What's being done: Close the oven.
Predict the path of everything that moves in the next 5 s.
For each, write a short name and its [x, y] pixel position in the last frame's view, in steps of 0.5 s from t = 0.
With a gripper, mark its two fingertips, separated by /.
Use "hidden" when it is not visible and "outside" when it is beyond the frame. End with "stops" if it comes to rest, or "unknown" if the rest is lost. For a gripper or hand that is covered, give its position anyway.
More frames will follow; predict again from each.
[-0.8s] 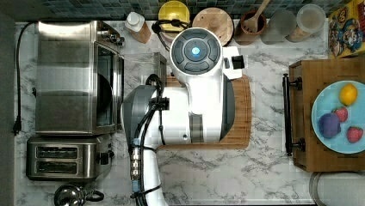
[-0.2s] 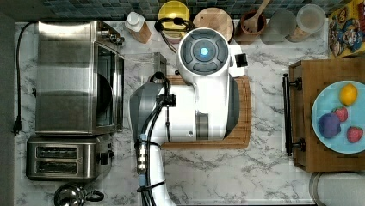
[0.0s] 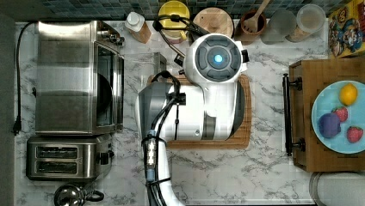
gripper: [199, 72]/[194, 69] [194, 86]/[189, 84] [192, 94]/[187, 93] [183, 94]/[179, 93] [187, 99]/[184, 98] [180, 101]/[177, 101] [173, 96]/[170, 95] [169, 95]/[165, 94] [167, 97]/[164, 97] [166, 98]/[163, 97] [161, 96]/[157, 95]

